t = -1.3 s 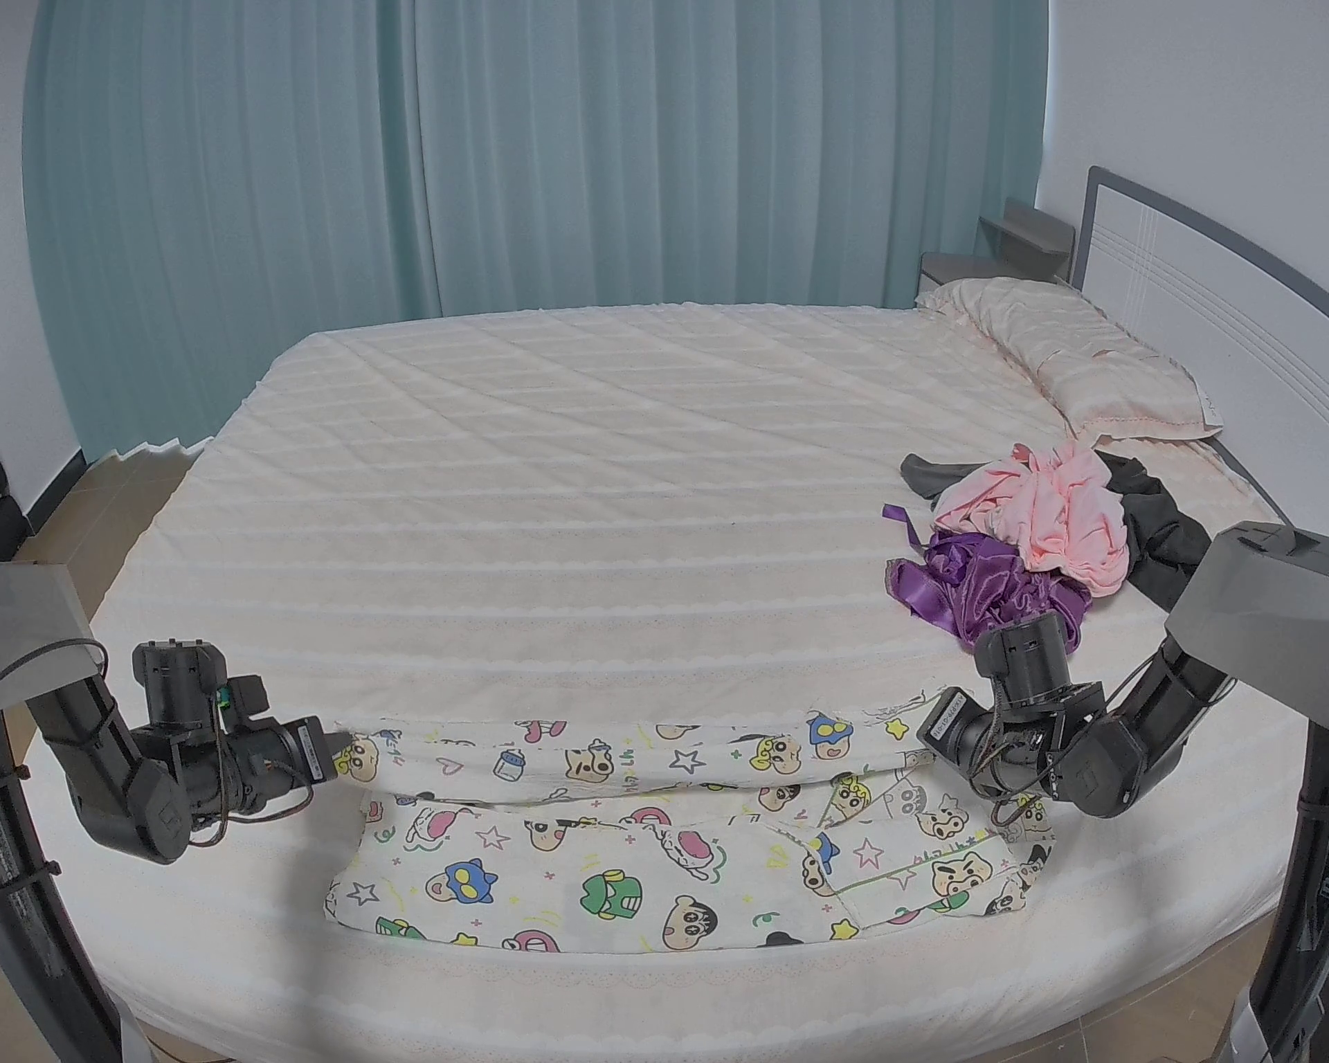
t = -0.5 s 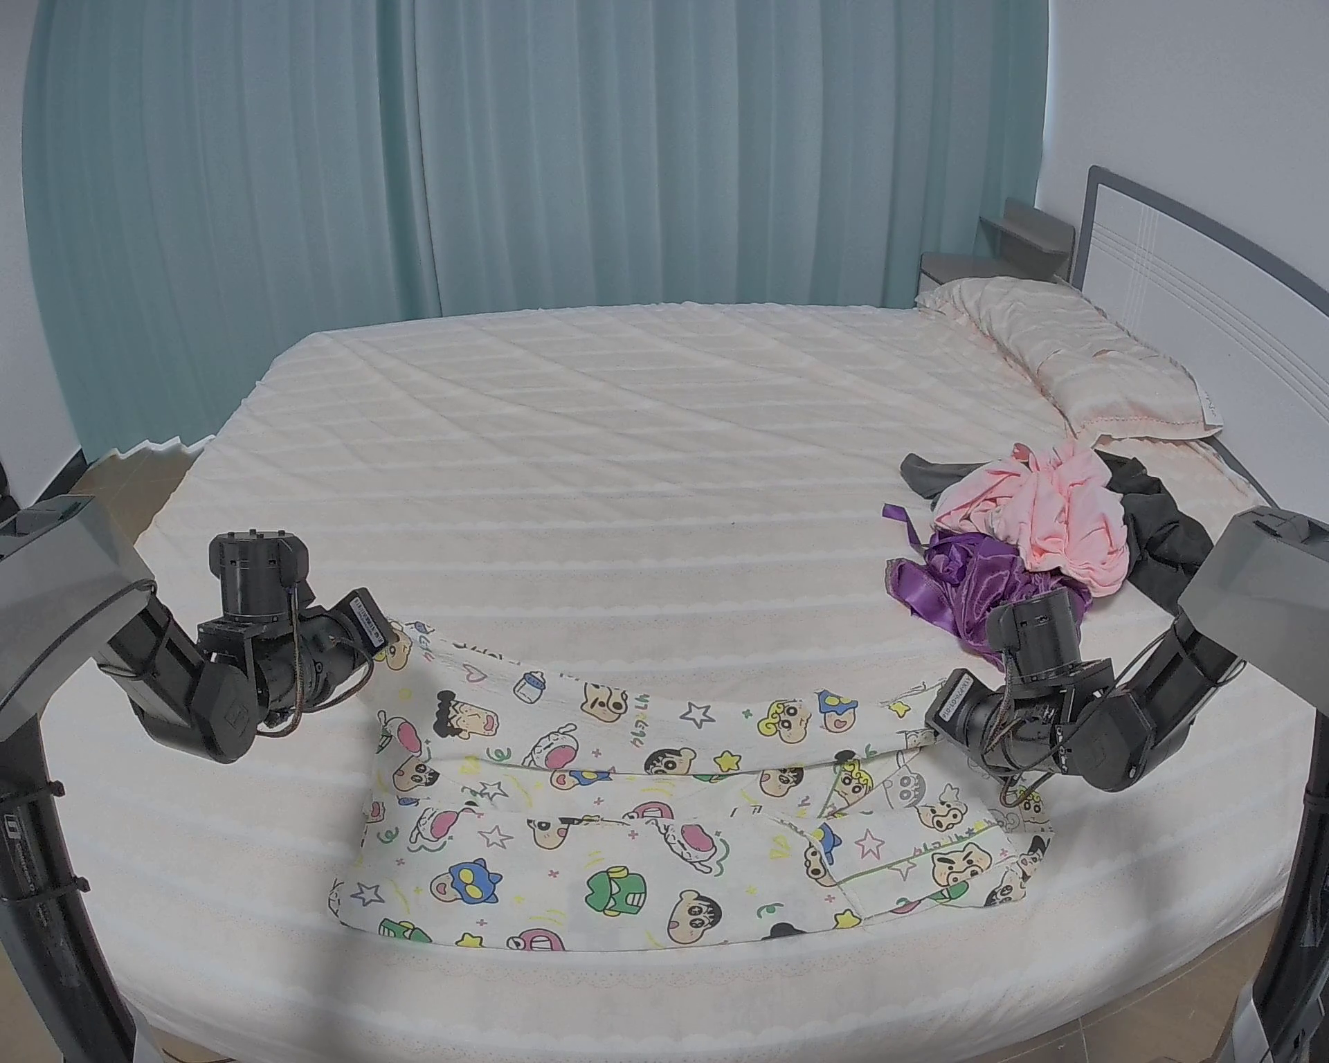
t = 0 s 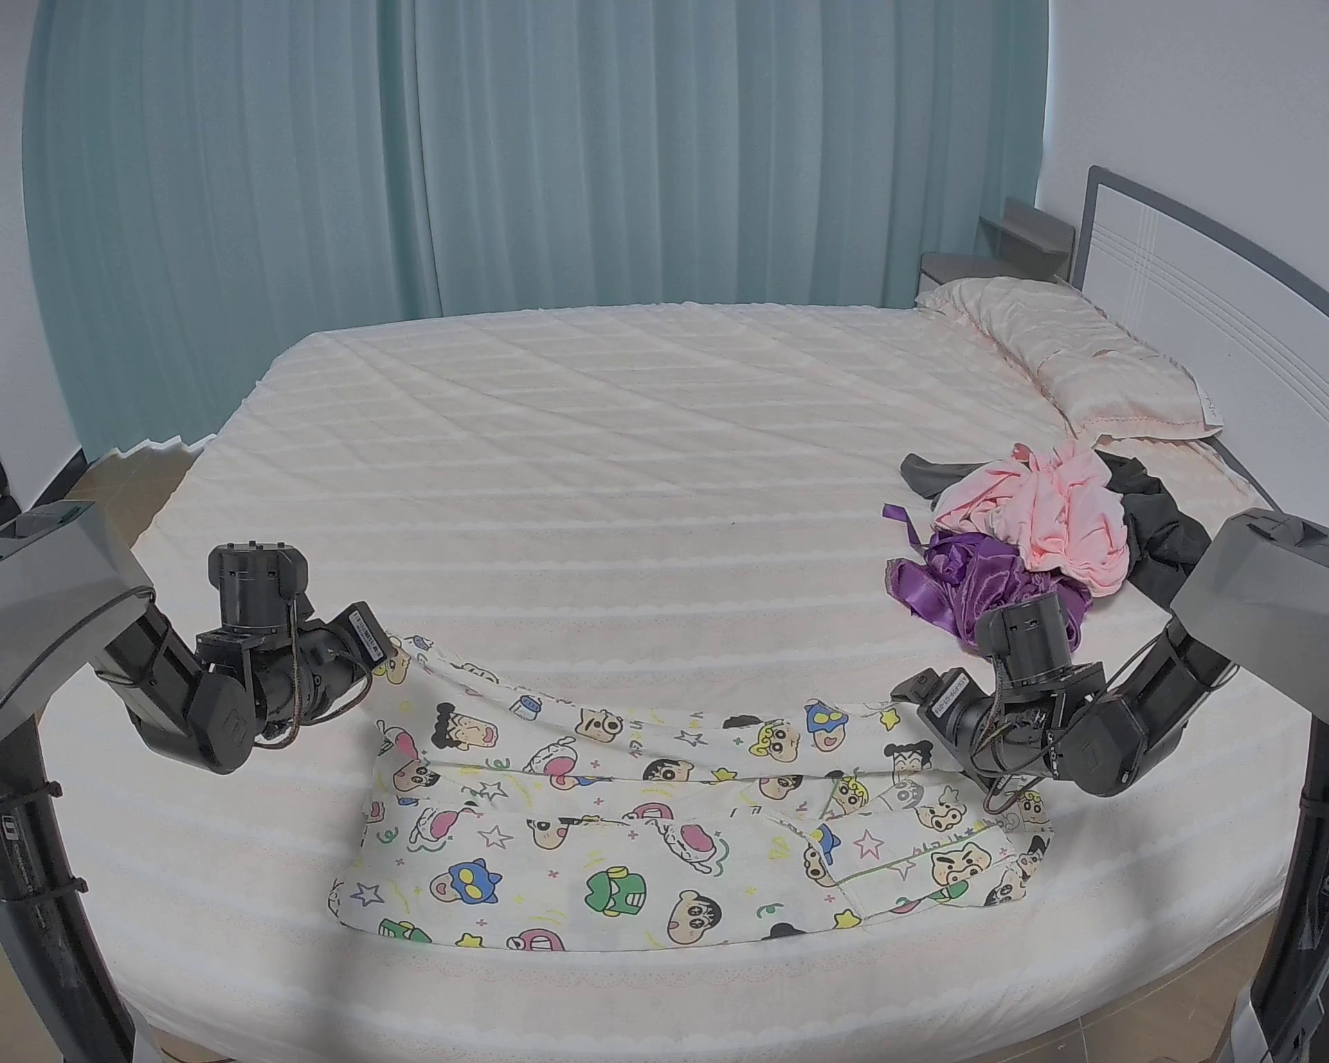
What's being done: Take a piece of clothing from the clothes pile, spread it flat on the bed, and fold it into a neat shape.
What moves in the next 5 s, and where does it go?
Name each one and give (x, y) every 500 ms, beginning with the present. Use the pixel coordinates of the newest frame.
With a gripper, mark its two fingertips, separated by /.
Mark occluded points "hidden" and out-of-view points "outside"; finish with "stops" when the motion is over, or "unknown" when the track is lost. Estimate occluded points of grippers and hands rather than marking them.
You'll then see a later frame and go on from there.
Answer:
white cartoon-print shirt: (673, 808) (673, 803) (673, 799) (674, 793) (682, 781) (685, 800) (688, 822) stops
robot's left gripper: (380, 644)/(383, 641) (377, 648)/(381, 645) (375, 643)/(379, 640) (372, 610)/(375, 607) (363, 599)/(367, 596) (354, 651)/(357, 648) (361, 735)/(364, 733) (366, 782)/(370, 780) (366, 798)/(370, 797) (361, 784)/(365, 782) (310, 822)/(382, 796)
robot's right gripper: (899, 693)/(958, 761) (906, 719)/(960, 788) (937, 746)/(940, 750) (946, 673)/(949, 677) (942, 607)/(945, 611) (948, 661)/(952, 665) (942, 743)/(946, 746) (942, 790)/(946, 793) (951, 800)/(956, 802) (963, 784)/(967, 787) (947, 751)/(1016, 805)

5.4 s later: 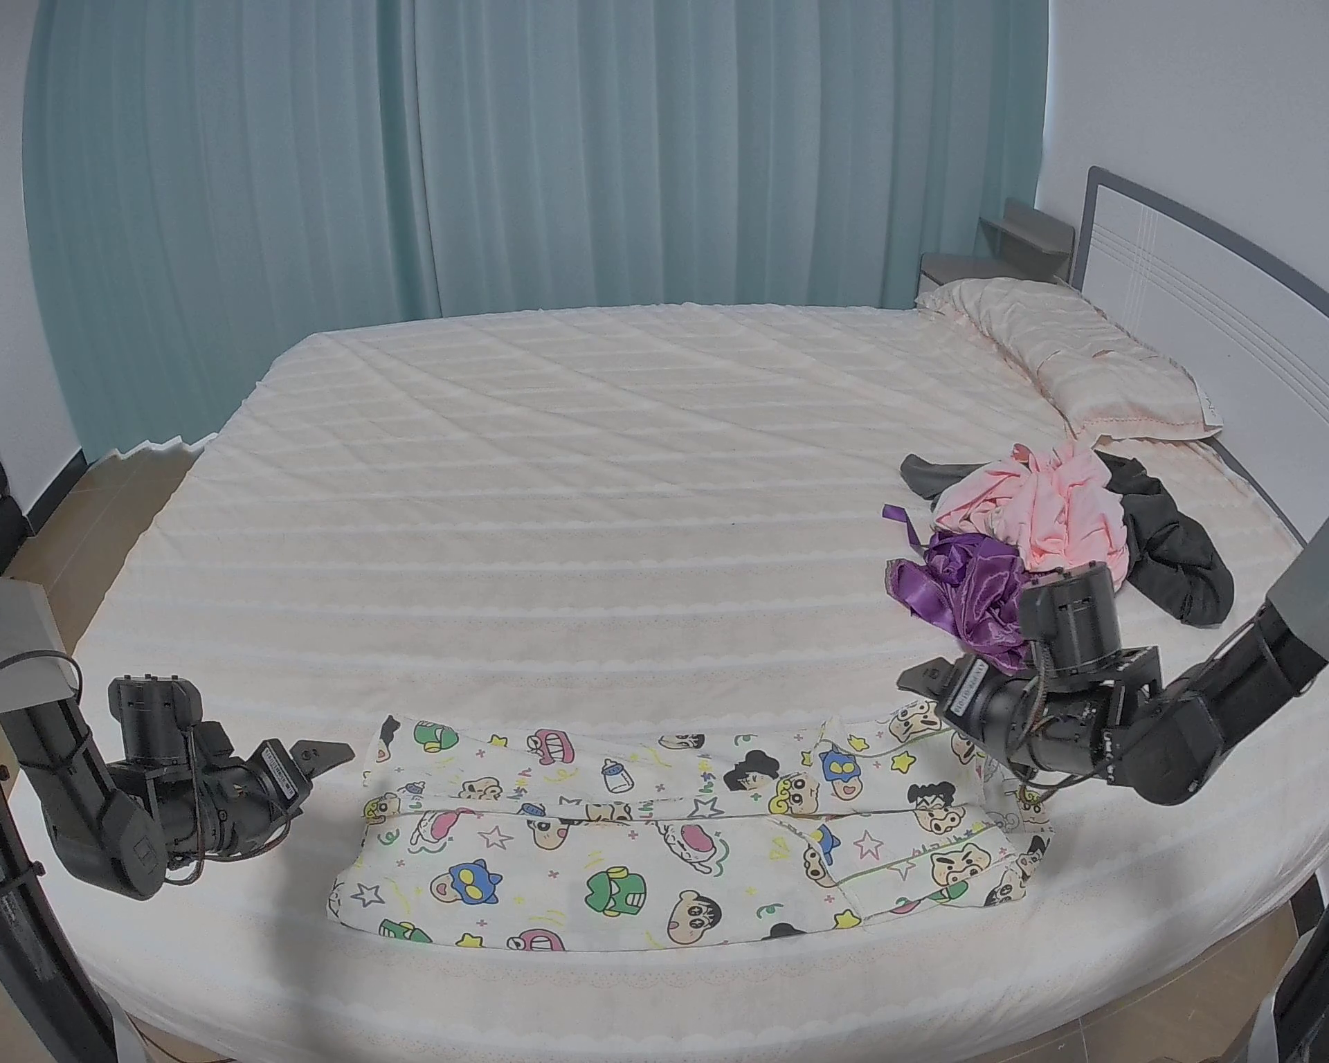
white cartoon-print shirt: (691, 828) (691, 828) (691, 828) (691, 828) (691, 828) (691, 828) (691, 828) (691, 828) (685, 828) (659, 825) (605, 818)
robot's left gripper: (297, 808)/(349, 754) (325, 822)/(377, 766) (331, 830)/(384, 774) (331, 832)/(384, 777) (330, 830)/(383, 776) (320, 810)/(383, 766) (344, 810)/(421, 786) (384, 816)/(465, 800) (420, 816)/(428, 814) (362, 793)/(369, 791) (274, 751)/(281, 749)
robot's right gripper: (908, 681)/(983, 737) (795, 699)/(884, 727) (790, 730)/(856, 743) (814, 725)/(820, 726) (770, 714)/(848, 730) (867, 716)/(955, 750) (962, 745)/(1032, 789) (979, 777)/(1045, 823) (981, 783)/(1047, 829) (991, 783)/(1056, 829) (995, 778)/(1059, 825)

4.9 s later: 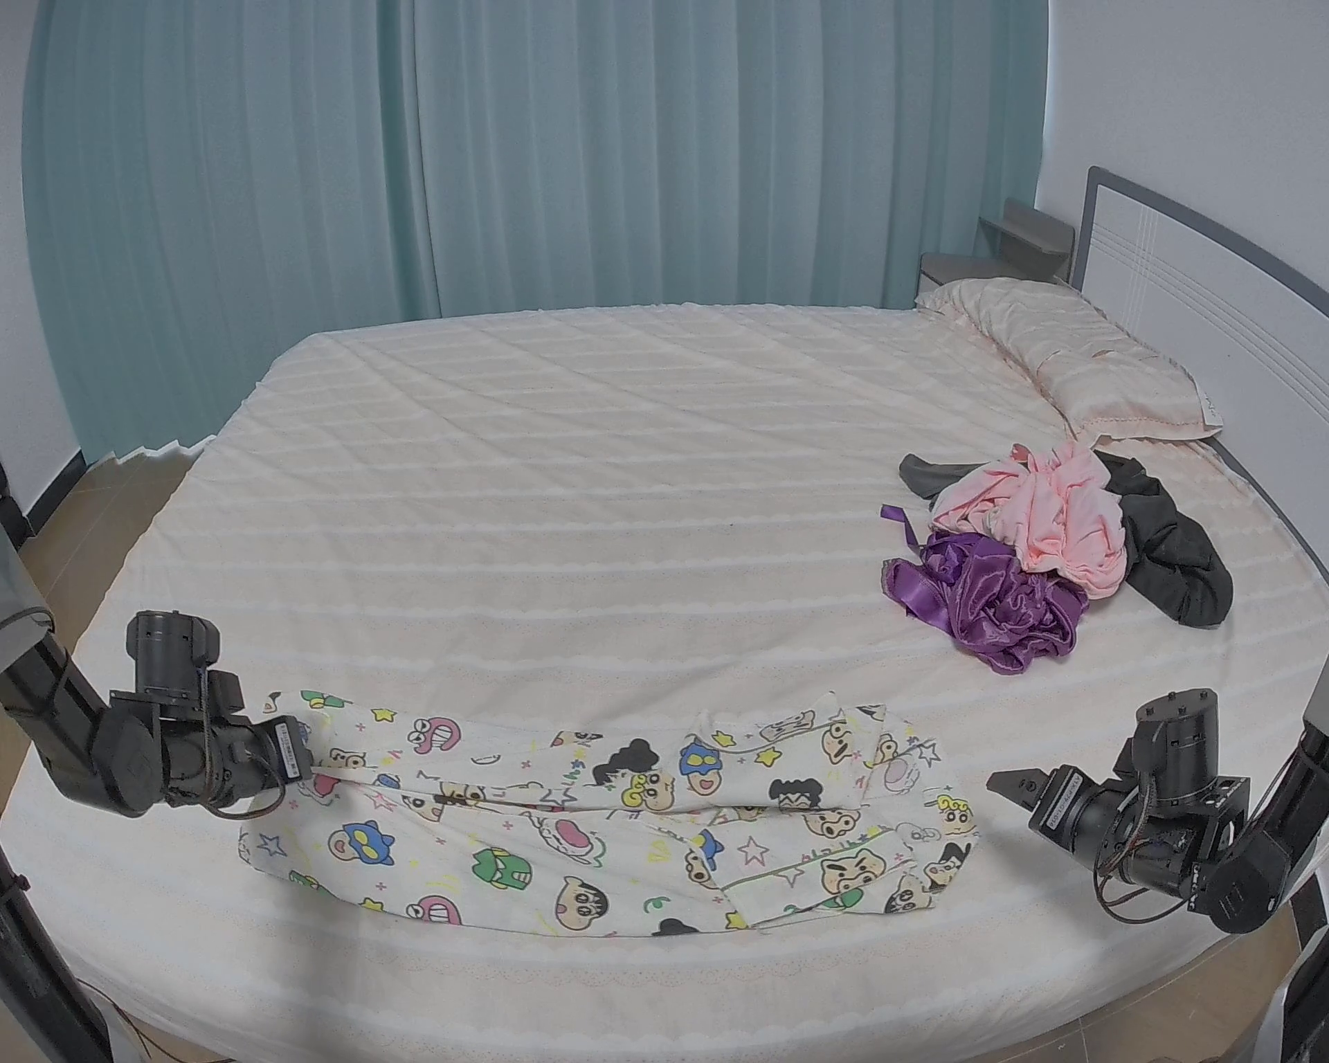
white cartoon-print shirt: (611, 820) (591, 812) (572, 805) (609, 800) (665, 804) (683, 812) (687, 821) (687, 824) (689, 799) (684, 790) (723, 789)
robot's left gripper: (299, 760)/(306, 758) (211, 714)/(217, 711) (301, 700)/(310, 698) (547, 707)/(560, 705) (710, 700)/(723, 698) (702, 704)/(804, 678) (646, 738)/(774, 695) (495, 839)/(599, 788) (455, 884)/(537, 823) stops
robot's right gripper: (994, 780)/(1059, 827) (997, 772)/(1061, 820) (999, 768)/(1062, 816) (998, 766)/(1061, 813) (997, 766)/(1060, 814) (994, 768)/(1058, 815) (993, 772)/(1057, 819) (985, 782)/(1050, 828) (960, 816)/(1029, 855) (952, 825)/(1023, 862) (929, 830)/(998, 871)

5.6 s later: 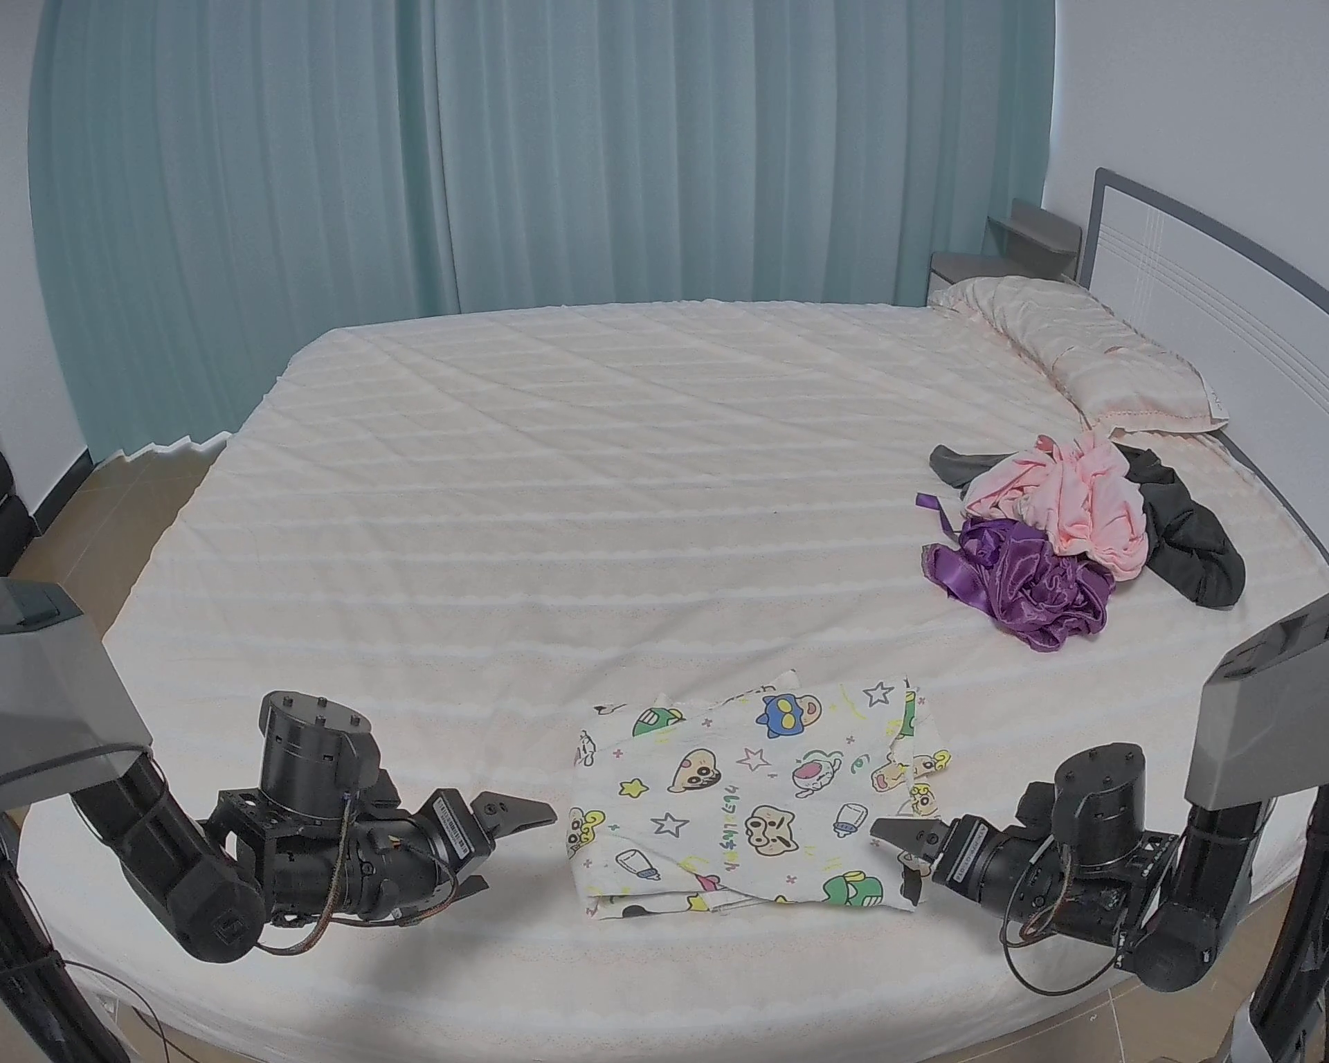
robot's right gripper: (879, 825)/(942, 865) (899, 869)/(921, 881) (935, 860)/(938, 863) (954, 844)/(959, 848) (944, 756)/(1003, 798) (885, 672)/(950, 721) (851, 681)/(918, 726) (849, 676)/(898, 710) (894, 682)/(898, 684) (904, 668)/(907, 671) (896, 646)/(955, 695)

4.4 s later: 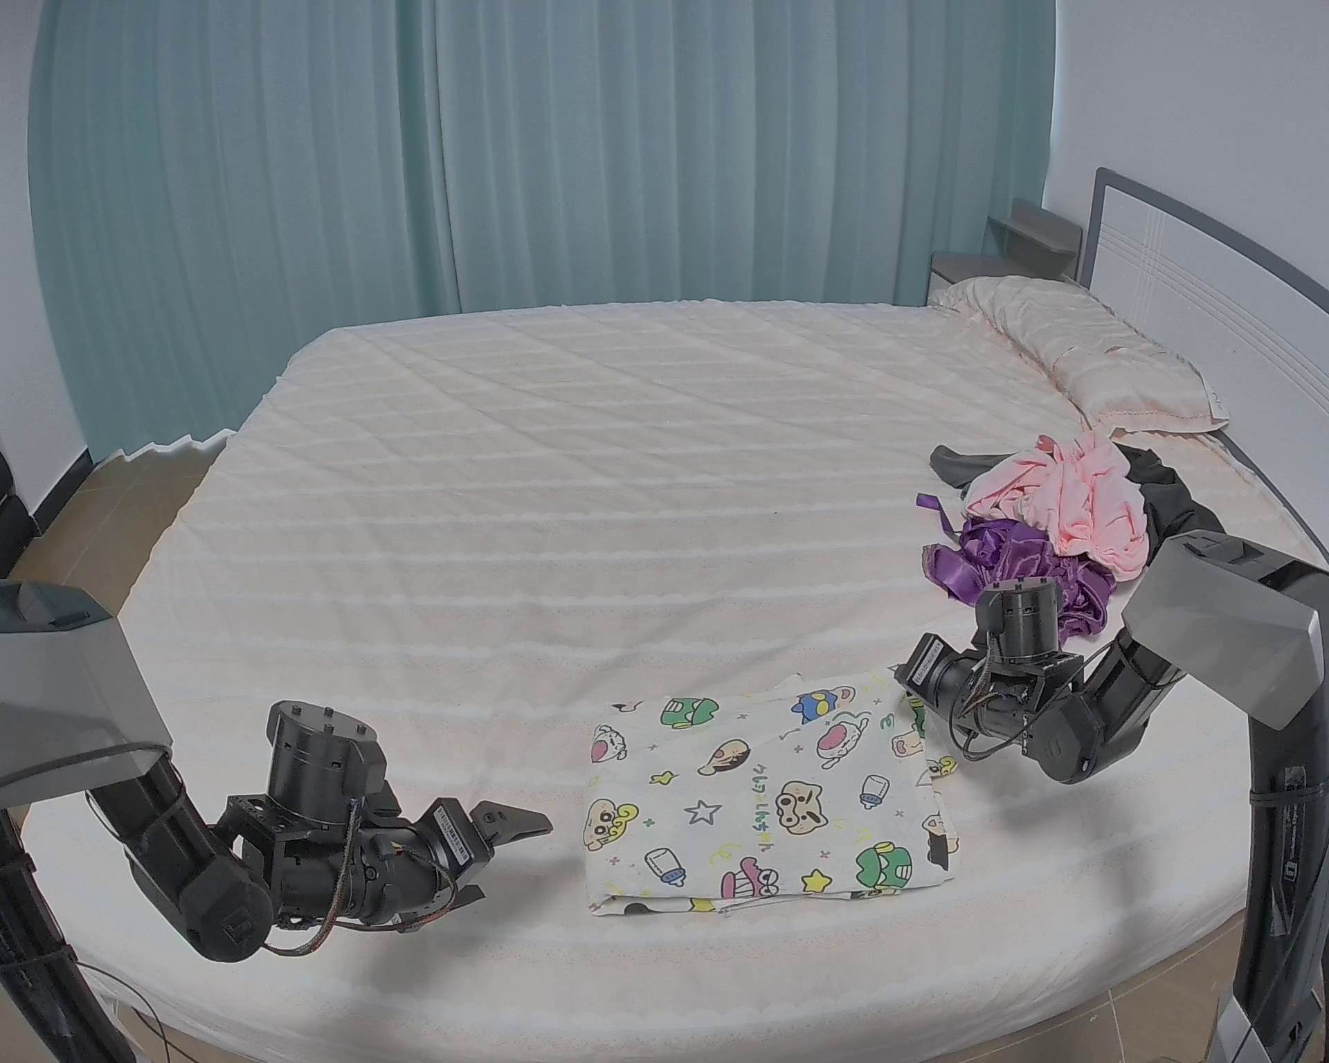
robot's left gripper: (478, 890)/(546, 826) (478, 889)/(546, 826) (478, 890)/(546, 826) (478, 890)/(546, 826) (478, 890)/(546, 826) (478, 890)/(546, 826) (478, 889)/(546, 826) (498, 839)/(569, 775) (555, 808)/(641, 769) (602, 823)/(689, 789) (655, 808)/(664, 803)
robot's right gripper: (903, 671)/(906, 674) (888, 644)/(944, 690) (910, 748)/(978, 789) (899, 814)/(956, 837) (943, 840)/(948, 842) (958, 845)/(962, 847) (951, 843)/(975, 850) (929, 787)/(1002, 817) (892, 762)/(960, 794) (850, 778)/(915, 812) (857, 792)/(864, 797)

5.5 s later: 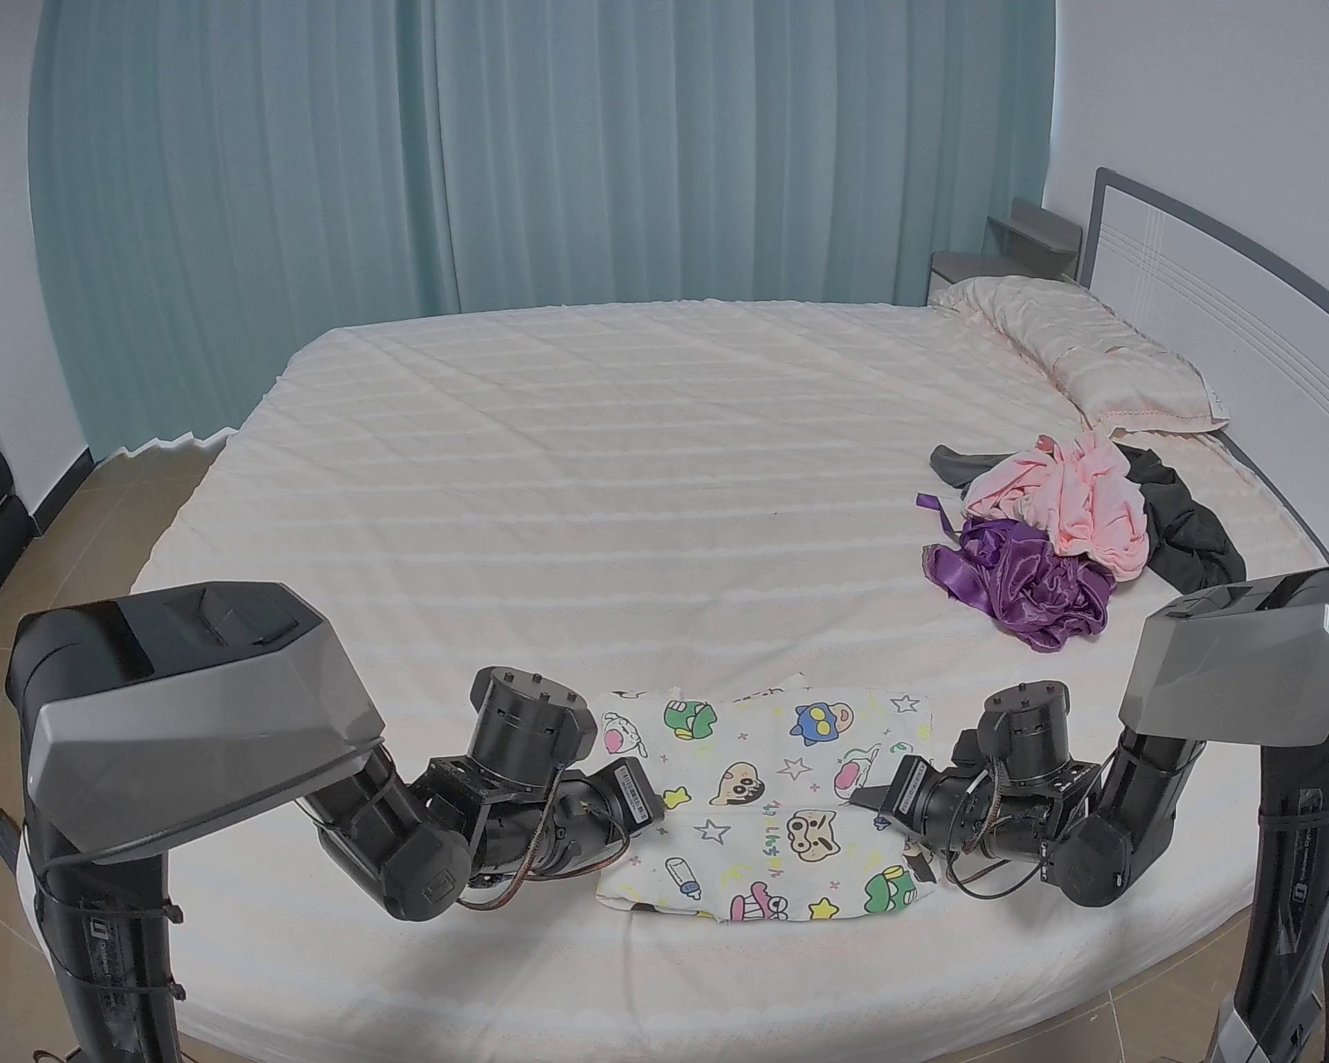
robot's left gripper: (649, 808)/(657, 804) (647, 805)/(654, 802) (610, 823)/(695, 776) (623, 821)/(710, 776) (646, 810)/(676, 797) (652, 814)/(659, 811) (659, 811)/(665, 809) (660, 806)/(666, 803) stops
robot's right gripper: (864, 791)/(870, 796) (865, 795)/(871, 800) (866, 795)/(872, 800) (866, 795)/(872, 799) (866, 792)/(872, 797) (873, 784)/(879, 789) (876, 783)/(882, 788) (881, 778)/(887, 783) stops

